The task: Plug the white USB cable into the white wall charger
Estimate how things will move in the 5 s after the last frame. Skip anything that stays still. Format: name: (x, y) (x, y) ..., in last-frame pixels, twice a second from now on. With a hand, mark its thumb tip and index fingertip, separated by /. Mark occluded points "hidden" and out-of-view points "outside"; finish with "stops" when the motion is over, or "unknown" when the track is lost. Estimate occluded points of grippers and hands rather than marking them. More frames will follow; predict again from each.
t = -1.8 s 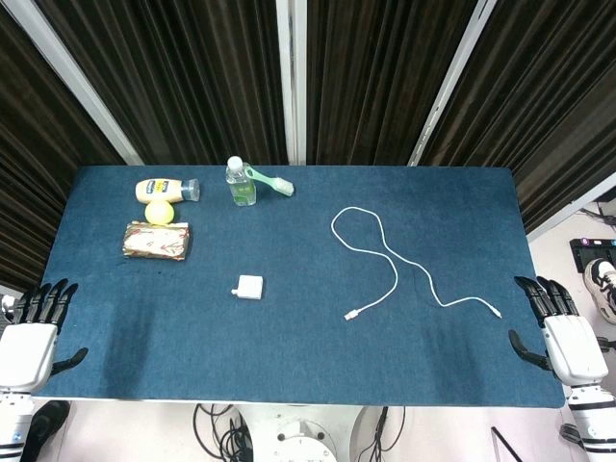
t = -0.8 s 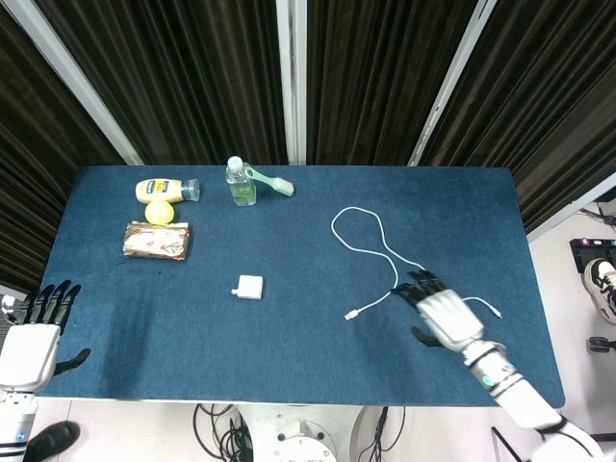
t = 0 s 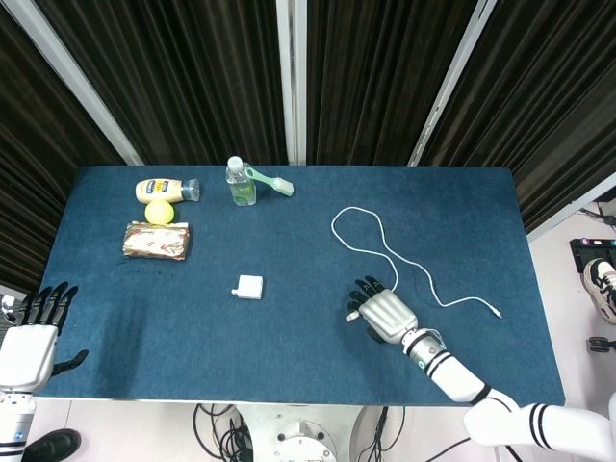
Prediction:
white USB cable: (398, 260) (401, 263) (401, 263) (401, 263) (401, 263) (402, 262) (403, 261) (406, 259) (411, 254) stops
left robot hand: (87, 351)/(77, 287) (90, 351)/(81, 287) (90, 351)/(80, 287) (90, 351)/(80, 287) (90, 351)/(80, 287) (90, 351)/(80, 286) (98, 344)/(96, 279) (152, 326)/(174, 266) (231, 304)/(263, 256) (240, 308)/(265, 272) (240, 302)/(261, 269)
right robot hand: (368, 327)/(349, 307) (385, 337)/(370, 317) (381, 332)/(365, 317) (379, 331)/(365, 319) (378, 331)/(365, 320) (378, 330)/(365, 318) (382, 320)/(372, 308) (390, 308)/(382, 295) (404, 285)/(398, 270) (410, 287)/(404, 272) (413, 288)/(407, 273)

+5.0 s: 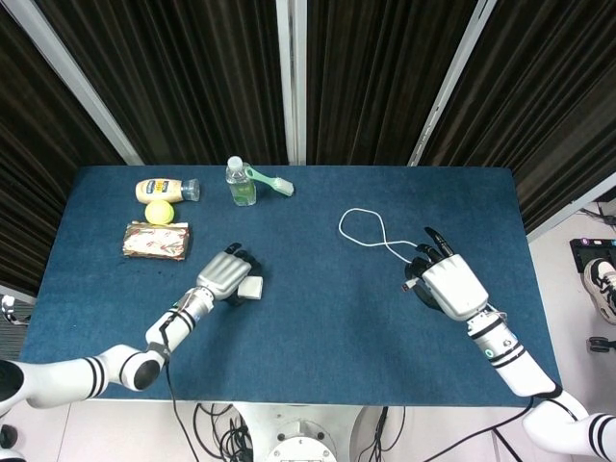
white USB cable: (413, 257) (413, 257) (409, 258) (400, 256) (393, 255) stops
white wall charger: (249, 287) (249, 287) (252, 280) (258, 271) (272, 271) (285, 273) (291, 273) stops
left robot hand: (240, 302)/(261, 269) (242, 302)/(262, 270) (247, 295)/(262, 262) (252, 290)/(267, 252) (267, 291)/(283, 250) (280, 293)/(295, 251) (286, 294)/(301, 252) (288, 294)/(304, 253) stops
right robot hand: (413, 288)/(407, 273) (413, 288)/(408, 274) (402, 290)/(397, 275) (366, 286)/(359, 269) (333, 280)/(329, 262) (321, 279)/(317, 260) (318, 280)/(315, 261) (316, 280)/(313, 262) stops

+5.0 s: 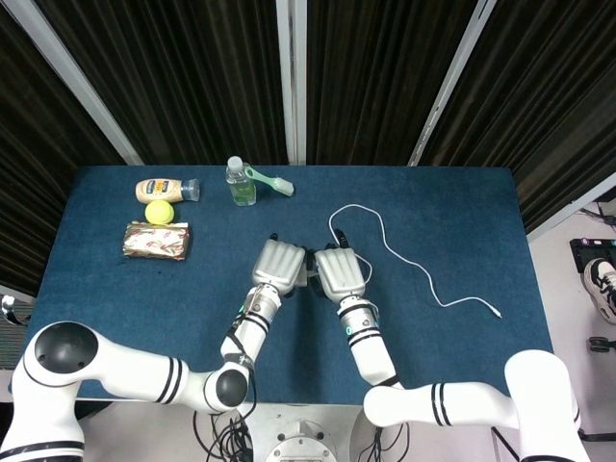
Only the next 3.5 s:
white wall charger: (295, 274) (295, 273) (295, 274) (294, 275) (290, 275) (270, 276) (259, 281) (260, 284)
left robot hand: (291, 294)/(307, 253) (291, 294)/(307, 252) (291, 294)/(307, 253) (291, 294)/(307, 254) (286, 295)/(302, 254) (266, 296)/(280, 255) (233, 283)/(245, 237) (147, 299)/(147, 247)
right robot hand: (312, 281)/(309, 263) (318, 280)/(314, 262) (318, 281)/(316, 263) (317, 282)/(316, 264) (328, 281)/(323, 252) (368, 278)/(362, 235) (412, 281)/(409, 230) (475, 303)/(478, 251)

